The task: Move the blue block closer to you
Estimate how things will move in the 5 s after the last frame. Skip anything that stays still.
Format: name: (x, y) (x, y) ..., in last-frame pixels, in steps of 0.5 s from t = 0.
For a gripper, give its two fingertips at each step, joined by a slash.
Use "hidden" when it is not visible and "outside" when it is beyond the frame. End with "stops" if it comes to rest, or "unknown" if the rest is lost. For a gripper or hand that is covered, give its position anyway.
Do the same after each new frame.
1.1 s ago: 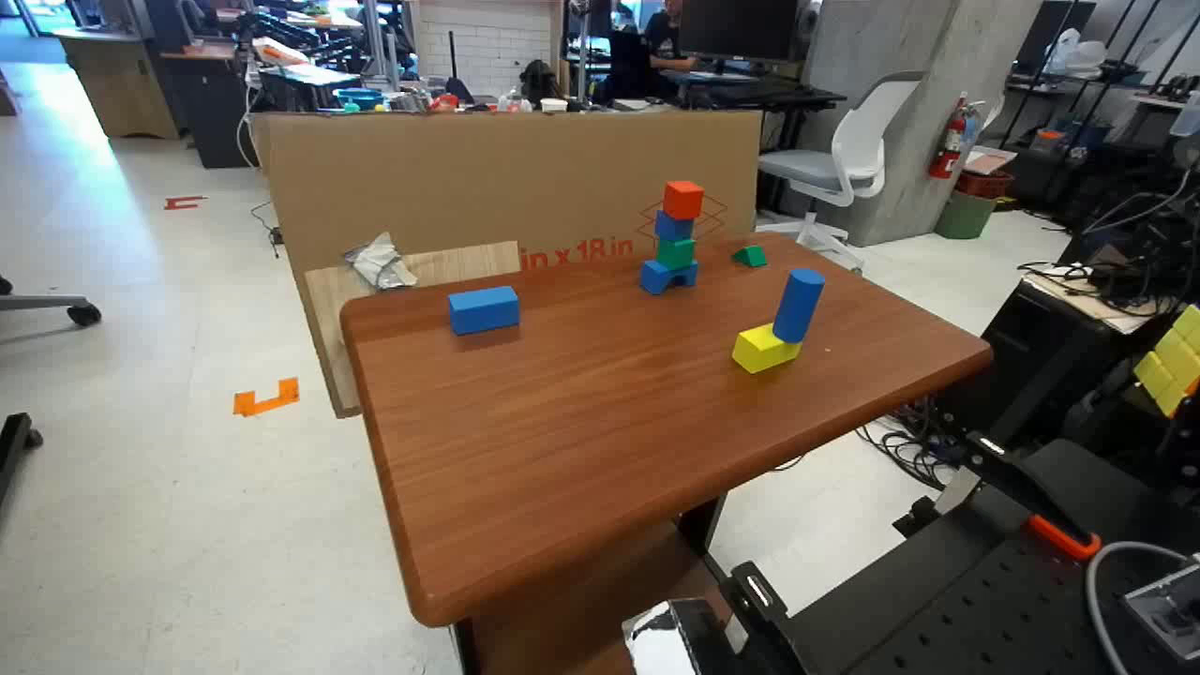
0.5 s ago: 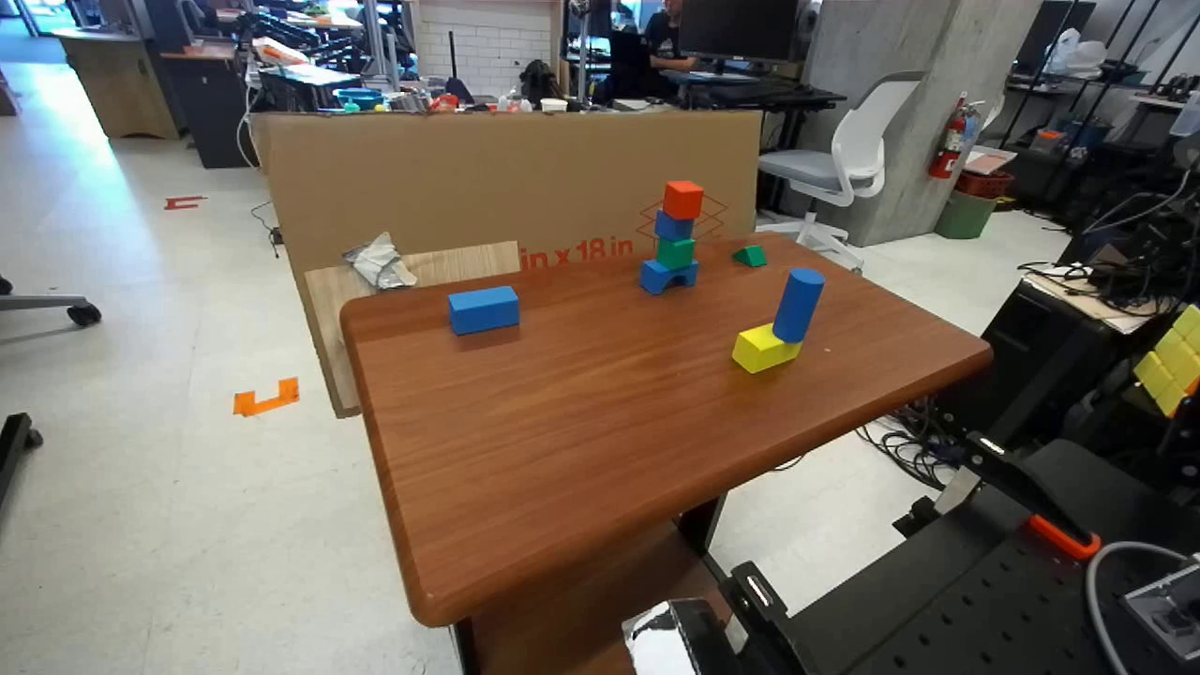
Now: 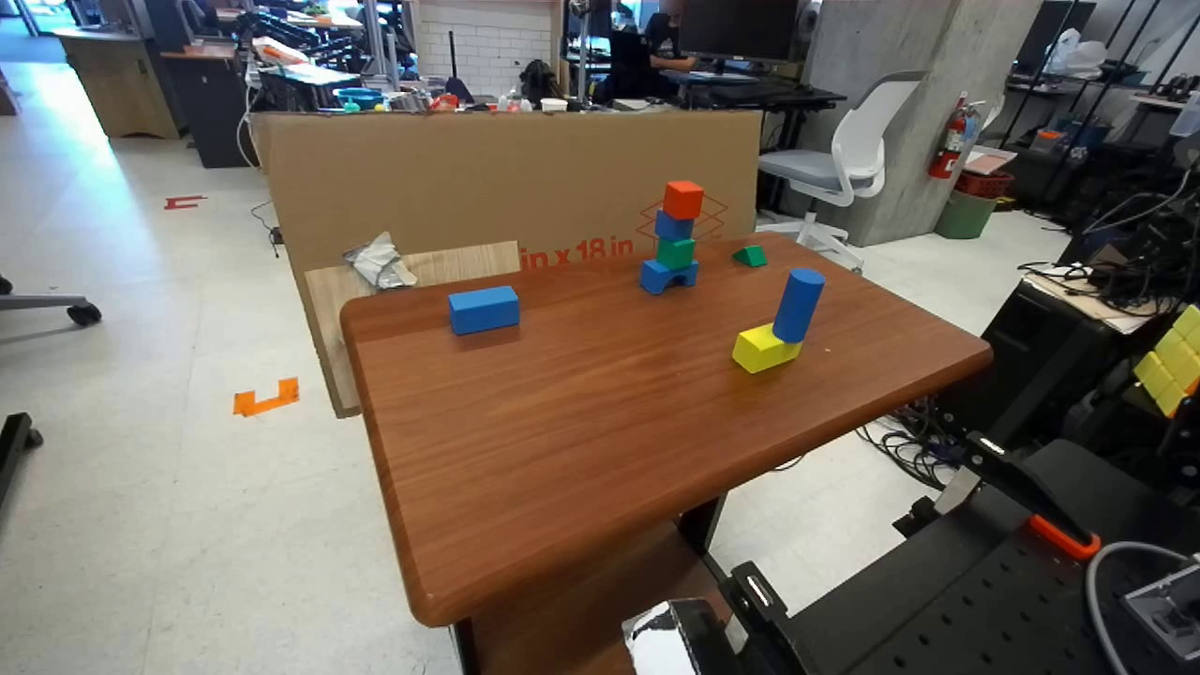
blue rectangular block: (484, 309) (484, 309) (484, 309) (484, 309) (484, 309) (484, 309) (484, 309) (484, 309) (484, 309) (473, 302) (493, 276)
gripper: outside (748, 205)/(613, 216) (685, 277)/(571, 303) (637, 276)/(536, 298) (607, 272)/(509, 288) (573, 284)/(478, 296) (541, 272)/(444, 282) (532, 296)/(437, 311) (534, 298)/(442, 314) (508, 311)/(444, 324) (505, 263)/(440, 272)

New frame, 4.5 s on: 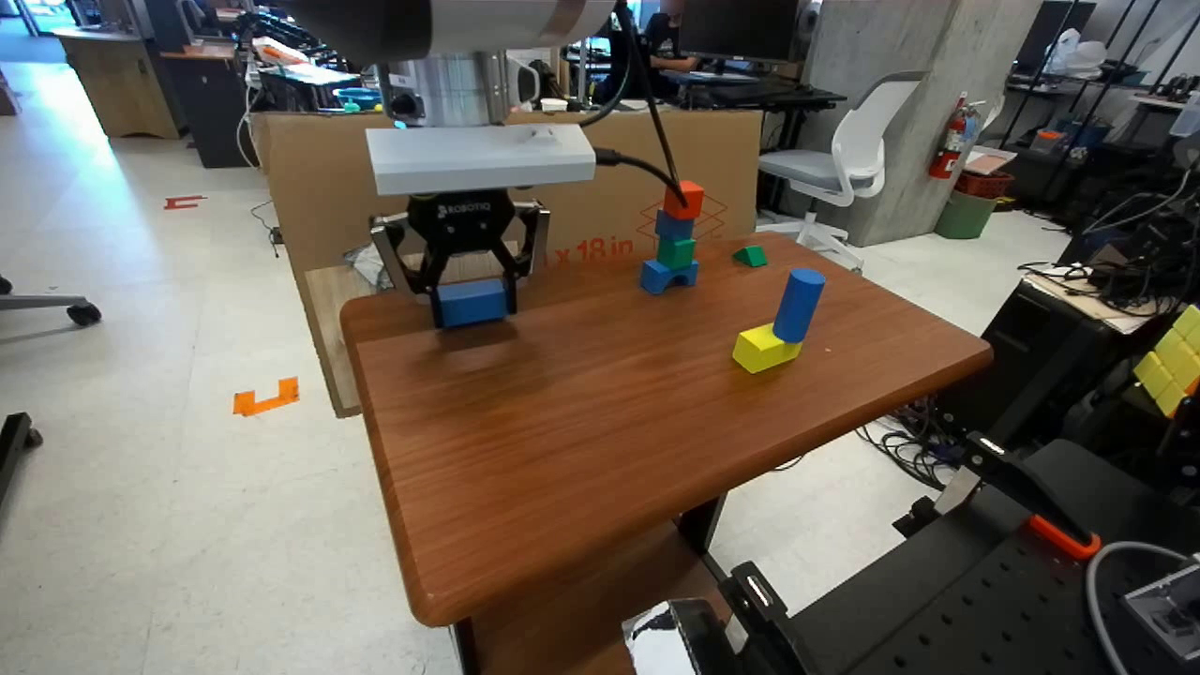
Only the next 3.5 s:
blue rectangular block: (472, 302) (495, 274) (520, 257) (563, 312) (617, 351) (668, 376) (681, 391) (682, 394)
gripper: (507, 309)/(444, 322) (505, 260)/(441, 268) (555, 265)/(490, 273) (595, 317)/(528, 332) (655, 360)/(592, 387) (704, 377)/(645, 406) (717, 388)/(653, 421) (740, 351)/(657, 390)

